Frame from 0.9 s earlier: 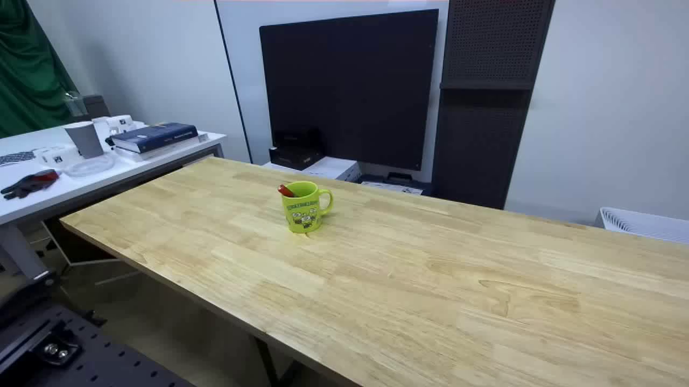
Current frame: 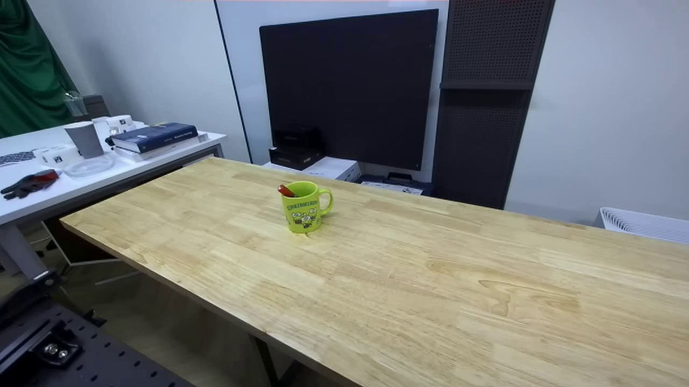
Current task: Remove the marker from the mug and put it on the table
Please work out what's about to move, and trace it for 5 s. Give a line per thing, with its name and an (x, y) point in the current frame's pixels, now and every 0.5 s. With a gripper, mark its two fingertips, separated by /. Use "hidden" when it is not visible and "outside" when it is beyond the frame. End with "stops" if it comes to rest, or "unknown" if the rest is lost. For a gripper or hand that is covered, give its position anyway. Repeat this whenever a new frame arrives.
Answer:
gripper: outside (282, 12)/(217, 23) (283, 100)/(229, 107) (285, 98)/(232, 104) (306, 109)/(266, 112) (296, 143)/(262, 141) (285, 161)/(253, 157) (295, 172)/(262, 169) (293, 186)/(262, 183) (293, 190)/(263, 188) (296, 189)/(271, 188)

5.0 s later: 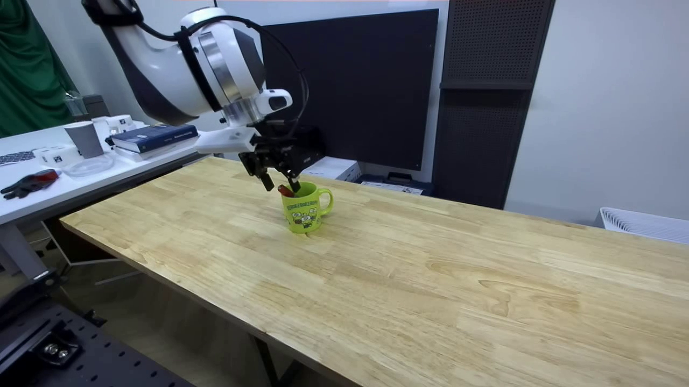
gray marker with red cap: (297, 204) (297, 202) (294, 188) (297, 169) (332, 167) (375, 181) (400, 201) (372, 206) (359, 214) (360, 225) (361, 235)
gripper: (296, 189)/(271, 188) (290, 190)/(280, 189) (290, 176)/(284, 176) (281, 149)/(276, 147) (304, 126)/(300, 124) (373, 166)/(367, 163) (400, 193)/(393, 190) (360, 201)/(358, 196) (345, 201)/(344, 195) (349, 213)/(347, 207) (346, 236)/(343, 226)

